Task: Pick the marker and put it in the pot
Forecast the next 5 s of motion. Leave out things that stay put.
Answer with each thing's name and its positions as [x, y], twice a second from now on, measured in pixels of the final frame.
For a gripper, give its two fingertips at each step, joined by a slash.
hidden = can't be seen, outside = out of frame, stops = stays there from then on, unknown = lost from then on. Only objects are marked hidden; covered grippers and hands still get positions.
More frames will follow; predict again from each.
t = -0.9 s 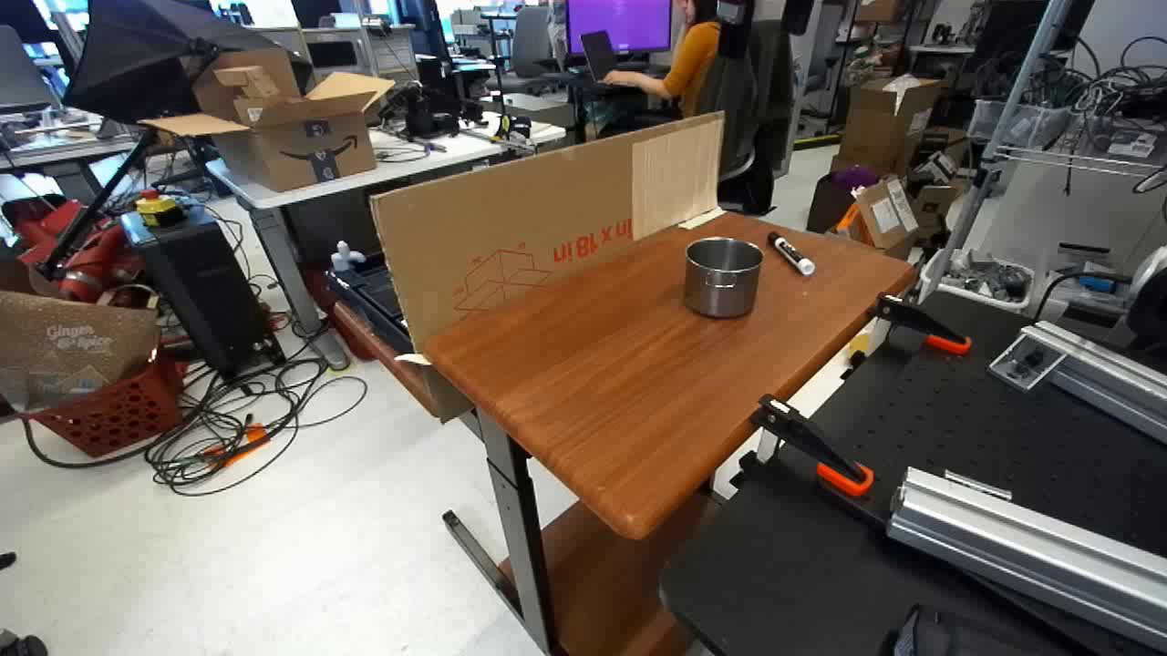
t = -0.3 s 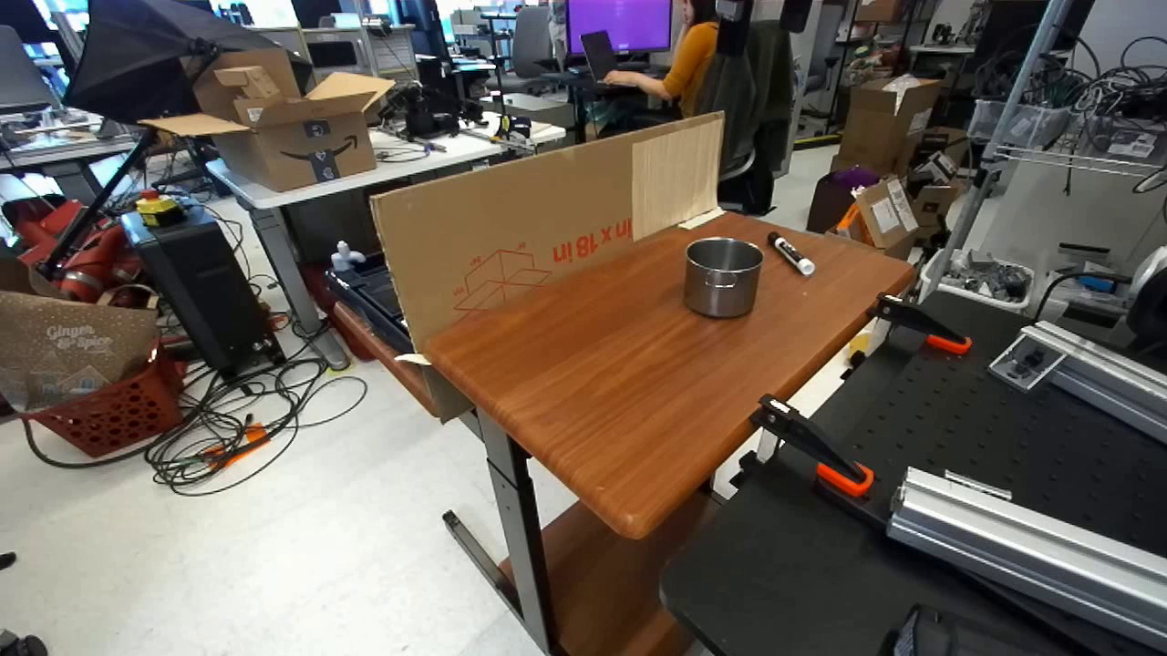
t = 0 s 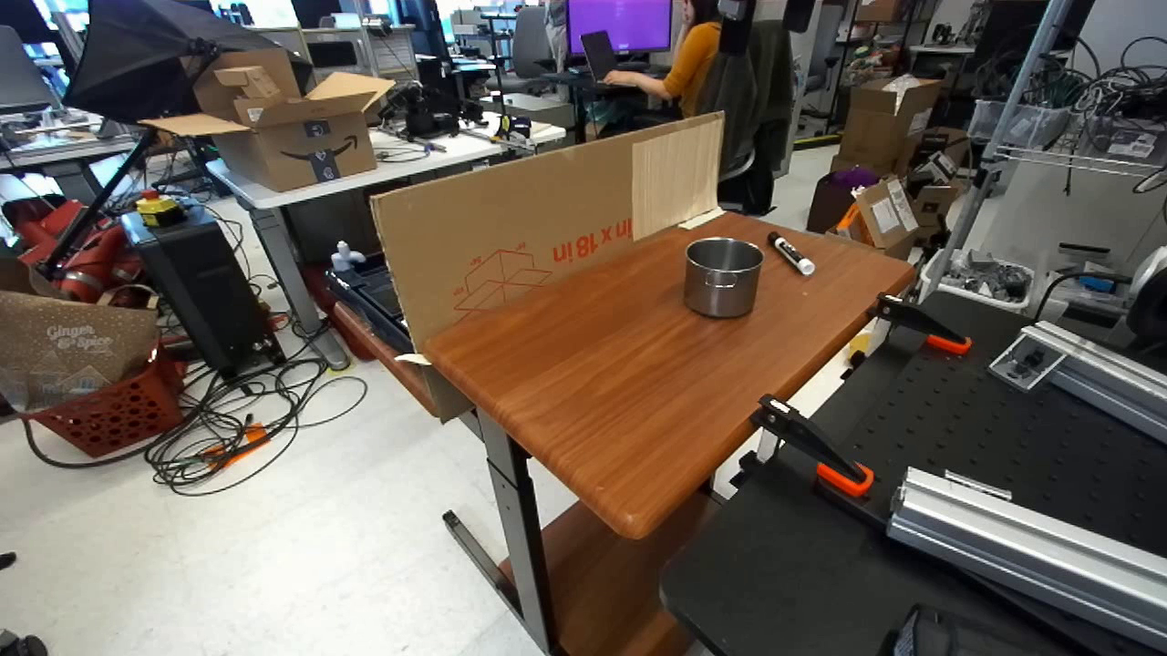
black and white marker: [791, 253] [791, 253] [791, 253] [791, 253] [791, 253] [791, 253] [791, 253] [791, 253] [784, 247] [783, 236] [788, 221]
gripper: [793, 27]/[737, 50] [814, 63]/[756, 80] [819, 121]/[758, 129] [833, 175]/[773, 182] [841, 202]/[783, 212] [845, 236]/[788, 247] [844, 261]/[792, 273] [822, 269]/[801, 274] [815, 270]/[802, 273] [801, 233]/[789, 235] [823, 196]/[810, 197]

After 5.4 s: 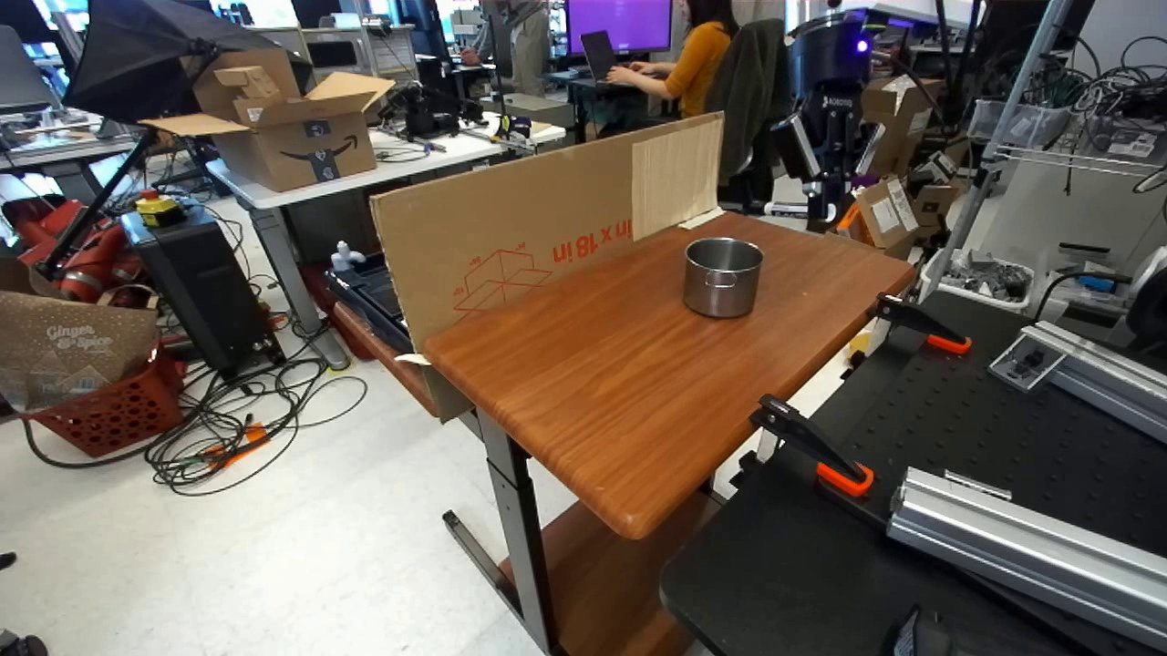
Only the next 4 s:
black and white marker: [791, 210] [784, 221] [773, 228] [756, 230] [745, 234] [738, 245] [733, 261] [729, 273] [729, 273]
gripper: [837, 218]/[823, 219] [840, 230]/[827, 231] [822, 226]/[808, 227] [802, 230]/[787, 231] [786, 229]/[770, 229] [776, 245]/[761, 245] [770, 255]/[753, 256] [784, 249]/[731, 253] [787, 240]/[720, 244]

